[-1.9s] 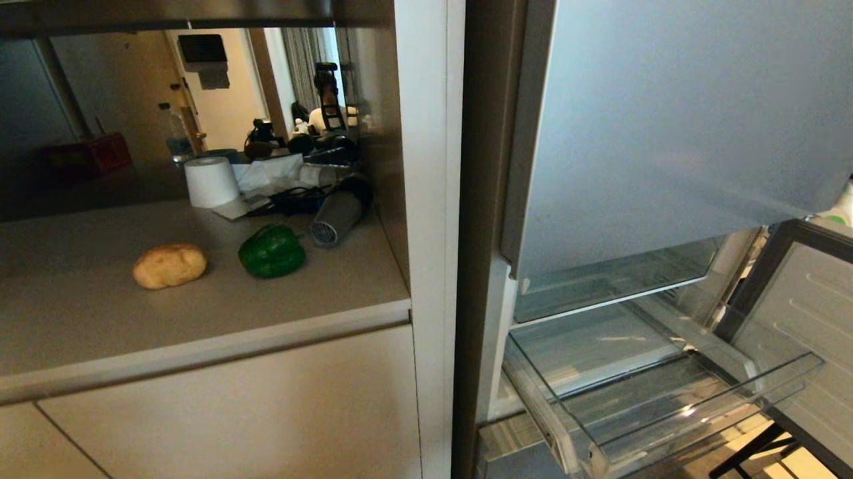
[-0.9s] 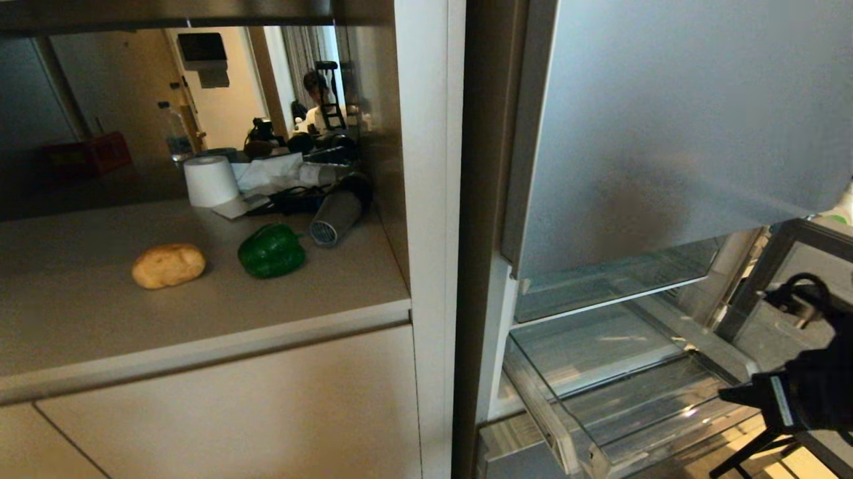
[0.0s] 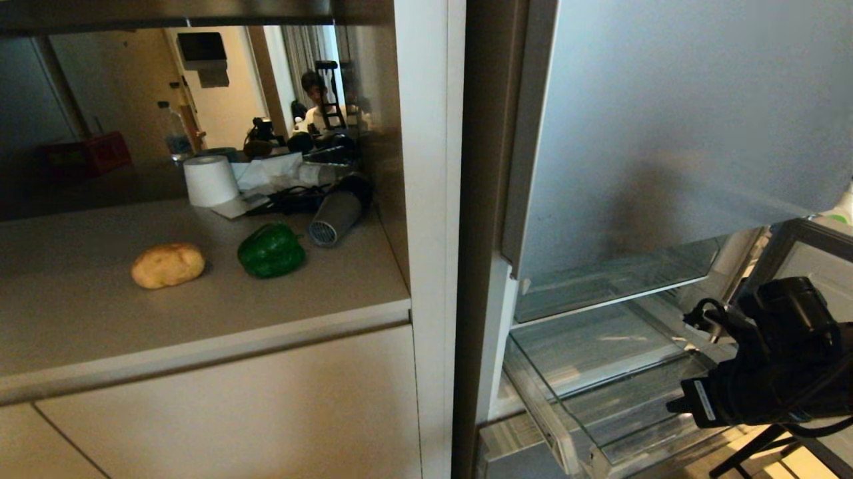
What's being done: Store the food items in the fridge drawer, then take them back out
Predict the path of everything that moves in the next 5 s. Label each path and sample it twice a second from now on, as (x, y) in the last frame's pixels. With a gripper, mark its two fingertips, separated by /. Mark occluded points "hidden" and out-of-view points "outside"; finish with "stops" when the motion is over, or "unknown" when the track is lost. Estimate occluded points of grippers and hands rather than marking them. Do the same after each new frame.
green bell pepper: (272, 251) (272, 251) (272, 251) (272, 251) (272, 251) (272, 251) (272, 251) (272, 251) (274, 251) (297, 248) (432, 234)
clear plastic fridge drawer: (653, 389) (659, 396) (665, 402) (664, 400) (664, 400) (664, 400) (664, 400) (664, 400) (666, 401) (688, 410) (754, 440)
black robot gripper: (666, 408)/(666, 403) (666, 420)/(666, 414) (673, 428)/(673, 423) (685, 414)/(685, 409) (710, 399)/(711, 394) (796, 398)/(797, 391) outside outside outside outside outside

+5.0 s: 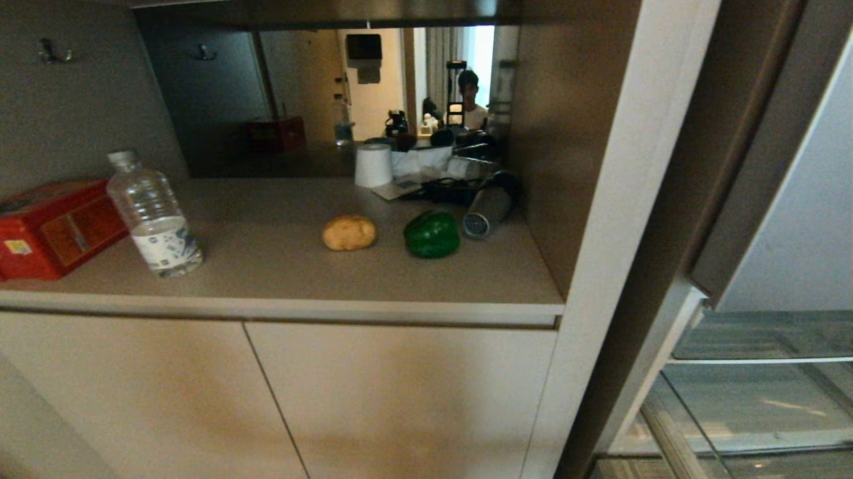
green bell pepper: (432, 234) (494, 235) stops
clear plastic fridge drawer: (754, 440) (776, 449) stops

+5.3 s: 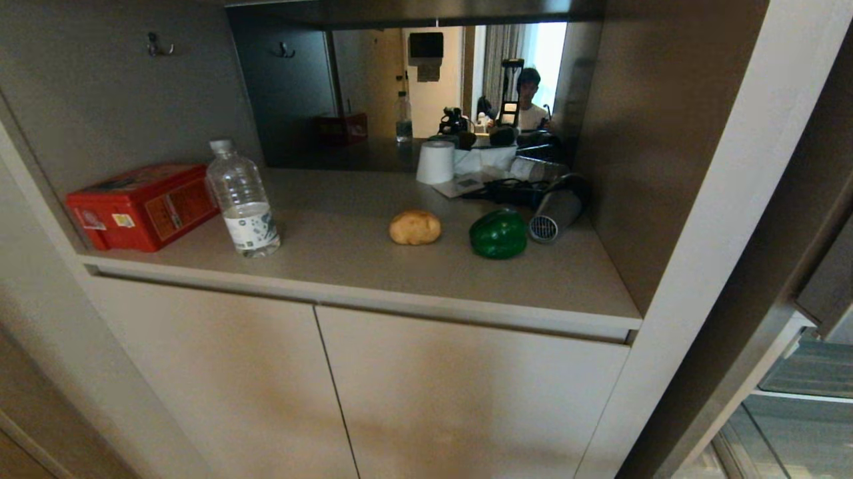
green bell pepper: (498, 236) (530, 234) (555, 231) (569, 229) stops
clear plastic fridge drawer: (777, 450) (802, 448) (826, 450) stops
black robot gripper: outside outside outside outside outside outside outside (685, 310)/(689, 305) (601, 251)/(614, 241) (578, 231)/(609, 214) (558, 231)/(606, 210)

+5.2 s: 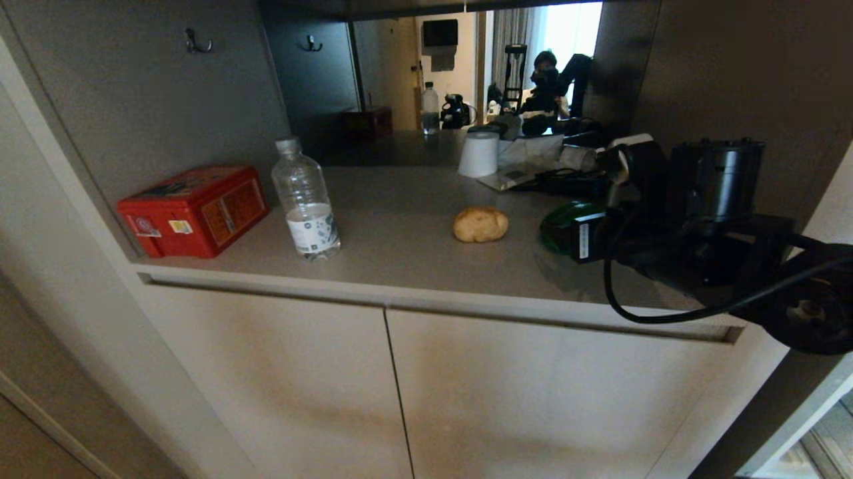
green bell pepper: (572, 229) (572, 229) (571, 228) (574, 228) (574, 227) (574, 225) (575, 226) (578, 226) (583, 222) (595, 216) (649, 237)
black robot gripper: (550, 232)/(605, 209) (544, 233)/(601, 210) (544, 237)/(597, 212) (545, 239)/(598, 215) (542, 239)/(597, 216) (538, 236)/(595, 214) (539, 234)/(595, 214) (543, 234)/(598, 215) (547, 230)/(603, 211) (556, 225)/(618, 205) (597, 249)/(673, 224)

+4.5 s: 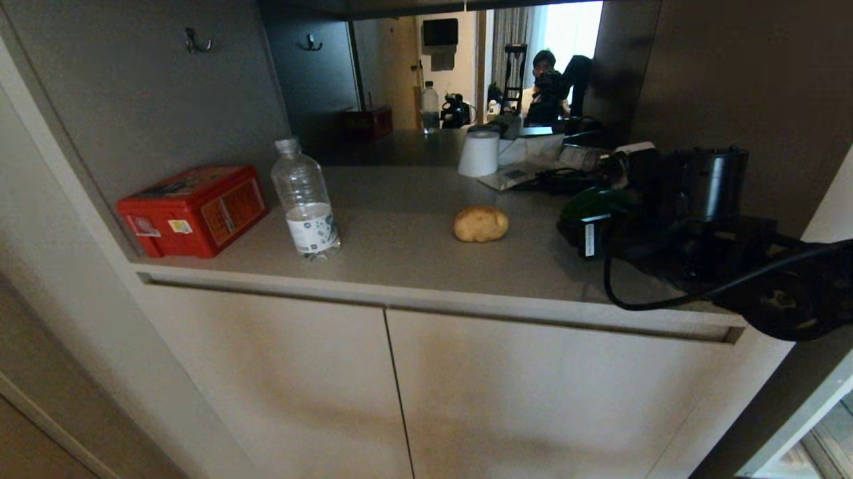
green bell pepper: (596, 216) (657, 241) (782, 305) (839, 390) hidden hidden hidden hidden hidden hidden hidden
black robot gripper: (557, 225)/(620, 205) (604, 253)/(682, 228) (712, 321)/(809, 291) outside outside outside outside outside outside outside outside

